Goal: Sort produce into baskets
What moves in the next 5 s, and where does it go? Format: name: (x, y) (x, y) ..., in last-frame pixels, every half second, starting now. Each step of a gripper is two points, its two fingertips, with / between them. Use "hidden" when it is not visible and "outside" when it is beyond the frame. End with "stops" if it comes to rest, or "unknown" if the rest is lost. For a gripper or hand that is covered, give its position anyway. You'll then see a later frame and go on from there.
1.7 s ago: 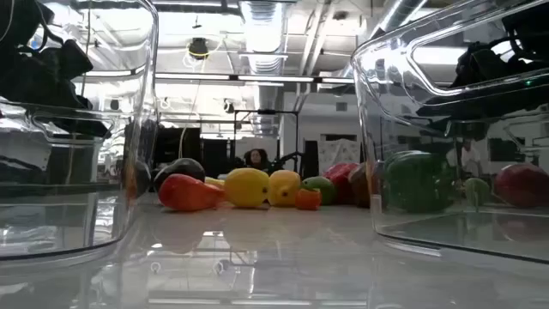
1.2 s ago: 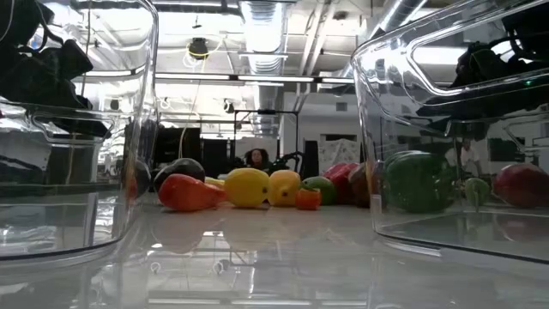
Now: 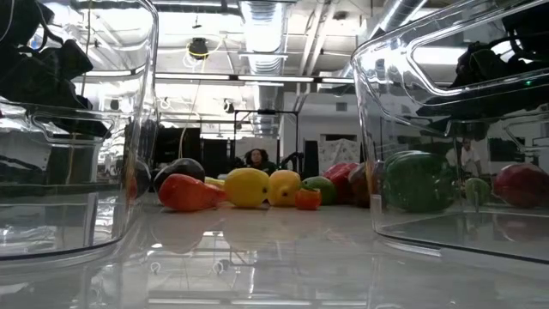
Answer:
long yellow pepper: (221, 186) (221, 186) (221, 186) (221, 186) (221, 186) (221, 186) (221, 186) (221, 186) (221, 186) (221, 186) (220, 171)
robot's left gripper: (113, 137)/(107, 133) (113, 137)/(107, 133) (113, 137)/(107, 133) (114, 136)/(109, 133) (138, 94)/(140, 81) (139, 85)/(144, 71) (138, 86)/(143, 74) (170, 90)/(172, 81) (204, 115)/(209, 110) (226, 176)/(236, 172) (212, 188)/(219, 190)
robot's right gripper: (416, 113)/(419, 134) (416, 113)/(419, 134) (416, 113)/(419, 134) (416, 113)/(419, 134) (416, 113)/(419, 134) (412, 105)/(420, 135) (405, 101)/(412, 131) (382, 73)/(385, 104) (357, 57)/(358, 88) (356, 64)/(357, 91) (356, 64)/(357, 90)

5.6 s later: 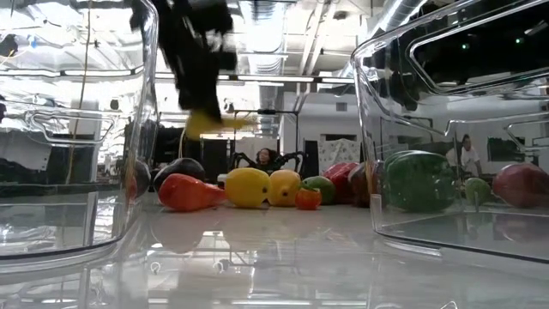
long yellow pepper: (214, 124) (136, 41) (3, 182) (3, 181) (2, 182) (1, 184) (1, 183) hidden hidden hidden hidden
bright red chili pepper: hidden hidden hidden hidden hidden hidden (178, 91) (77, 136) (39, 189) stops
orange-yellow lemon: (284, 188) (284, 188) (284, 188) (284, 188) (286, 188) (291, 188) (294, 189) (294, 189) (296, 189) (299, 189) (302, 189)
small orange-red pepper: (308, 199) (308, 199) (308, 199) (308, 199) (309, 199) (312, 199) (316, 199) (316, 199) (317, 199) stops
green lime: (317, 191) (317, 191) (317, 191) (317, 191) (317, 191) (320, 191) (324, 191) stops
robot's left gripper: (219, 126)/(220, 122) (137, 60)/(121, 34) (180, 93)/(181, 76) (237, 148)/(246, 143) (250, 197)/(258, 197) (240, 182)/(241, 182) (185, 43)/(185, 43) (131, 56)/(122, 40) (232, 122)/(235, 114) (295, 162)/(304, 158) (299, 188)/(308, 184)

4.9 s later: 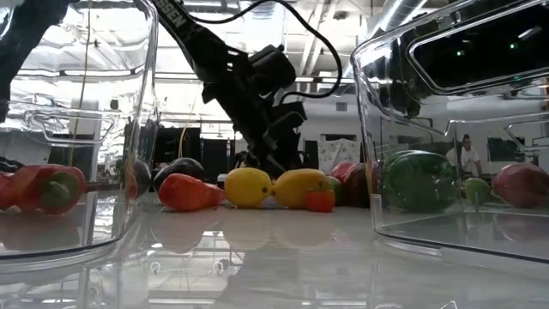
dark red chili pepper: hidden hidden (297, 174) (159, 84) (59, 148) (25, 187) stops
yellow lemon: (247, 187) (247, 187) (247, 187) (247, 187) (247, 187) (247, 187) (247, 187) (288, 139) (365, 76) (465, 106) (520, 187)
robot's left gripper: (295, 189)/(304, 186) (301, 200)/(315, 193) (288, 172)/(291, 171) (158, 52)/(146, 31) (163, 85)/(155, 70) (224, 138)/(228, 125) (250, 188)/(241, 193) (259, 184)/(254, 185) (380, 79)/(385, 60) (429, 84)/(438, 49) (345, 114)/(344, 110)
robot's right gripper: (354, 74)/(358, 99) (354, 73)/(358, 99) (354, 75)/(358, 100) (358, 60)/(361, 87) (359, 58)/(360, 87) (360, 58)/(361, 87) (360, 59)/(361, 88) (361, 57)/(362, 86) (371, 49)/(371, 78) stops

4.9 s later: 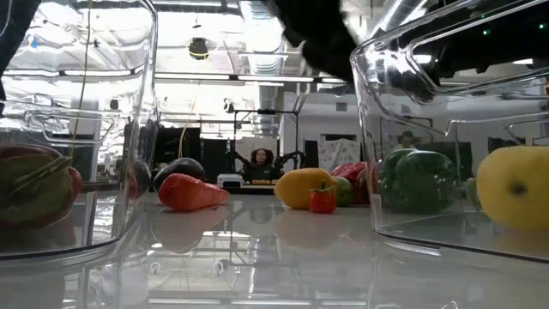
yellow lemon: (520, 187) (523, 188) (528, 189) stops
orange-yellow lemon: (305, 189) (276, 187) (256, 186) (254, 186) (254, 186) (256, 186) (295, 165) (386, 118) (441, 104) (441, 142) (441, 180)
robot's left gripper: (362, 88)/(361, 73) (317, 172)/(317, 173) (289, 196)/(285, 202) (273, 146)/(279, 145) (243, 176)/(261, 176) (252, 182)/(265, 181) (292, 146)/(299, 135) (400, 62)/(410, 23) (397, 76)/(406, 38) (333, 158)/(326, 154) (330, 190)/(330, 187)

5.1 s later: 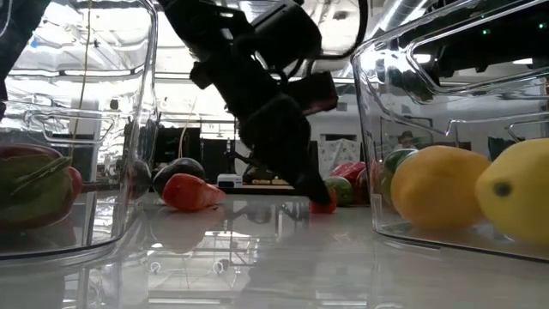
small orange-red pepper: (323, 200) (327, 168) (365, 94) (413, 55) hidden hidden hidden hidden hidden hidden hidden
robot's left gripper: (326, 201)/(327, 203) (324, 198)/(325, 199) (363, 70)/(365, 63) (431, 60)/(437, 42) (376, 116)/(380, 102) (343, 111)/(345, 103) (269, 73)/(271, 66) (231, 56)/(231, 46) (228, 63)/(228, 52) (230, 70)/(231, 56) (212, 25)/(209, 5)
robot's right gripper: (374, 49)/(374, 78) (374, 49)/(374, 79) (374, 49)/(374, 78) (374, 52)/(375, 81) (374, 54)/(375, 82) (375, 61)/(376, 88) (393, 148)/(409, 157) (390, 192)/(407, 193) (379, 190)/(387, 192) (327, 89)/(332, 101) (196, 3)/(197, 31)

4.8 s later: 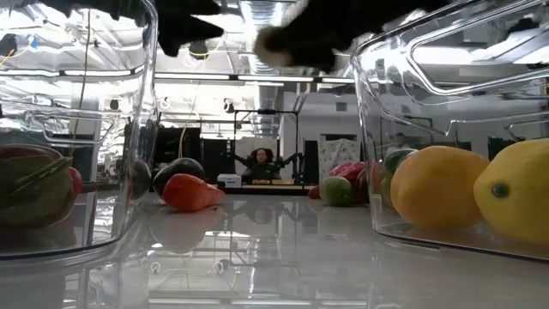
white garlic bulb: (274, 46) (167, 83) (59, 119) (15, 134) (16, 138) stops
dark purple eggplant: (172, 178) (172, 178) (172, 178) (172, 178) (172, 178) (172, 178) (172, 178) (172, 178) (169, 135) (166, 82) (164, 29)
robot's left gripper: (223, 31)/(221, 13) (198, 27)/(195, 6) (190, 60)/(189, 43) (173, 105)/(173, 96) (194, 143)/(193, 133) (202, 142)/(204, 131) (211, 161)/(214, 149) (186, 178)/(183, 172) (181, 191)/(176, 188) (213, 135)/(206, 125) (189, 29)/outside
robot's right gripper: (258, 42)/(261, 61) outside/(118, 18) (183, 43)/(192, 66) (223, 140)/(230, 150) (294, 70)/(302, 78) (315, 81)/(323, 90) (319, 91)/(324, 100) (319, 92)/(324, 100) (319, 90)/(324, 98) (329, 82)/(335, 90) (360, 54)/(366, 66)

